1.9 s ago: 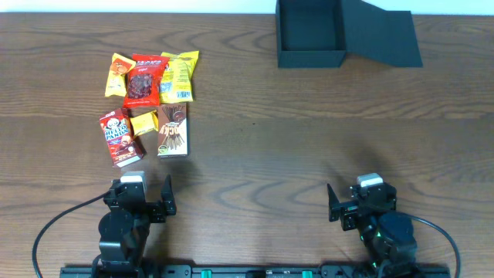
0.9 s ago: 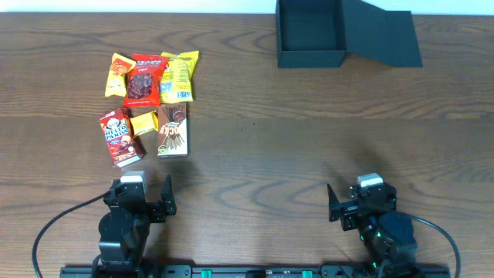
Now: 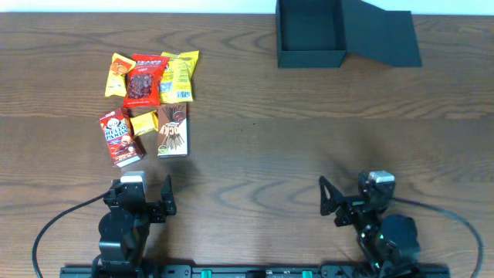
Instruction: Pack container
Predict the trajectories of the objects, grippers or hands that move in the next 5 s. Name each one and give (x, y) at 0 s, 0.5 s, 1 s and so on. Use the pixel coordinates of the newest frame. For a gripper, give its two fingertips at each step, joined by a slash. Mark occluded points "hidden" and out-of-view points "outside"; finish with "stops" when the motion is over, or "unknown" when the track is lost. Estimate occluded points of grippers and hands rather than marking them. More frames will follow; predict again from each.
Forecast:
black box with hinged lid: (344, 34) (344, 34) (344, 34) (343, 40) (342, 45) (341, 51) (341, 52) (341, 53) (341, 53) (337, 57) (289, 79)
robot's right gripper: (321, 180)/(353, 177) (310, 167)/(334, 165) (290, 74)/(326, 72) (301, 19)/(336, 16) (300, 43)/(330, 40) (306, 69)/(332, 64) (294, 77)/(322, 63) (274, 66)/(299, 50) (274, 75)/(287, 67) (284, 89)/(284, 89) (246, 136)/(246, 136)

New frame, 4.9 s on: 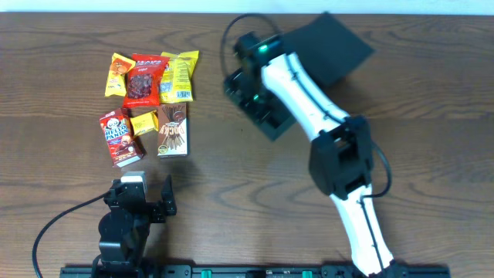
black box with hinged lid: (298, 76) (253, 93) (251, 104) (262, 98) (269, 91) (269, 91) (269, 91) (272, 91) (274, 90) (255, 109) (262, 100)
robot's right gripper: (256, 125)/(256, 125) (246, 143)/(246, 143) (255, 176)/(255, 176) (268, 158)/(268, 158) (273, 153)/(273, 153) (259, 147)/(274, 108) (292, 138)/(330, 131) (298, 144)/(310, 142) (307, 133)/(314, 129) (307, 129)/(313, 125) (304, 137)/(304, 137)

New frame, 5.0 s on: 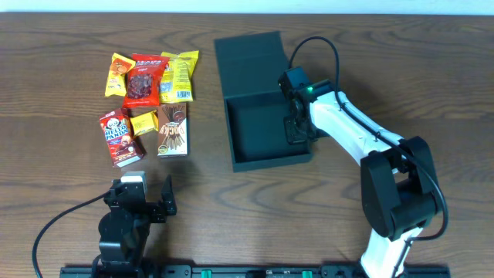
brown Pocky box: (172, 130) (172, 130) (172, 130) (172, 130) (172, 130) (172, 130) (172, 130) (173, 130) (174, 129) (182, 113) (215, 96)
small yellow snack packet: (144, 123) (144, 123) (144, 123) (144, 123) (144, 123) (144, 123) hidden hidden hidden (154, 121) (172, 120)
robot's left gripper: (132, 176)/(170, 176) (132, 176)/(170, 176) (132, 176)/(170, 176) (132, 176)/(170, 176) (160, 179)/(186, 174) (143, 154)/(176, 145) (149, 129)/(183, 127) (160, 127)/(192, 127) (160, 130)/(193, 128) (167, 126)/(187, 123) (208, 88)/(231, 90)
robot's right gripper: (304, 137)/(304, 137) (303, 137)/(303, 137) (282, 102)/(322, 99) (311, 46)/(367, 34) (293, 98)/(338, 74) (273, 77)/(313, 52) (278, 63)/(321, 37) (314, 44)/(362, 23) (327, 38)/(376, 18) (327, 33)/(376, 14) (340, 30)/(390, 12)

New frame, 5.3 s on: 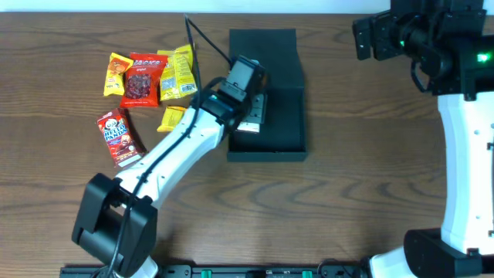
brown Pocky box: (249, 107) (251, 127) (251, 127) (251, 127) (251, 127) (247, 128) stops
large yellow candy bag: (178, 73) (178, 73) (178, 73) (178, 73) (178, 73) (178, 73) (178, 73) (178, 71) (178, 69) (196, 58) (264, 82)
robot's left gripper: (239, 101)/(262, 104) (240, 112)/(275, 114) (172, 58)/(211, 48) (118, 63)/(155, 46) (119, 62)/(156, 47) (119, 62)/(156, 47) (118, 62)/(156, 47) (146, 68)/(179, 60) (175, 81)/(192, 77) (192, 70)/(194, 69) (266, 87)/(268, 87)
robot's right gripper: (354, 28)/(405, 11) (360, 30)/(412, 15) (334, 60)/(334, 60) (269, 118)/(269, 118) (270, 124)/(270, 124) (263, 125)/(263, 125) (260, 128)/(260, 128) (264, 76)/(283, 73) (279, 68)/(302, 64) (310, 54)/(333, 52) (392, 29)/(421, 34)

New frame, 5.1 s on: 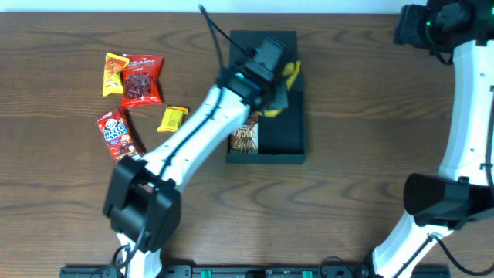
large yellow candy bag: (279, 89) (278, 117) (280, 128) stops
red Hacks candy bag: (141, 80) (141, 80) (141, 80) (141, 80) (141, 80) (141, 80) (141, 80) (142, 80) (143, 80) (145, 80) (155, 62)
robot's left gripper: (274, 98)/(276, 98) (277, 124)/(279, 124) (265, 134)/(296, 125) (177, 69)/(211, 56) (96, 63)/(132, 43) (94, 61)/(133, 41) (95, 62)/(135, 45) (127, 97)/(162, 92) (130, 91)/(163, 87) (142, 89)/(151, 88) (146, 70)/(147, 70)
robot's right gripper: (397, 29)/(426, 34) (399, 30)/(428, 36) (399, 31)/(428, 37) (369, 62)/(369, 62) (288, 130)/(288, 130) (282, 147)/(282, 147) (279, 124)/(279, 124) (283, 72)/(306, 59) (290, 69)/(312, 58) (295, 67)/(314, 58) (328, 54)/(347, 49)

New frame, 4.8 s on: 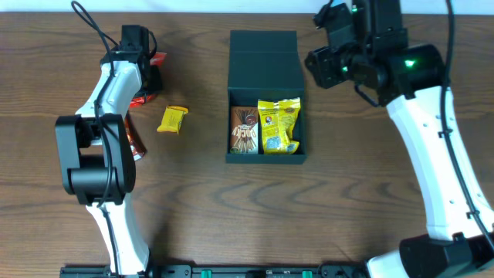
red Hacks candy bag: (145, 79) (170, 37) (247, 81) (277, 109) (275, 126) (269, 124) (269, 124) (270, 124) (275, 122) (285, 122) (289, 124)
robot's left gripper: (145, 87)/(146, 86) (173, 61)/(174, 60) (271, 112)/(271, 112) (283, 127)/(283, 127) (280, 140)/(286, 139) (256, 80)/(272, 76) (89, 56)/(106, 41) (93, 60)/(111, 46) (95, 59)/(112, 45) (97, 59)/(114, 45) (99, 58)/(116, 45)
robot's right gripper: (309, 61)/(328, 54) (376, 46)/(391, 45) (427, 50)/(442, 52) (429, 51)/(444, 53) (428, 51)/(444, 54) (431, 55)/(431, 55) (287, 104)/(298, 100) (267, 125)/(280, 121) (280, 126)/(280, 126) (292, 118)/(292, 118) (294, 128)/(294, 128)

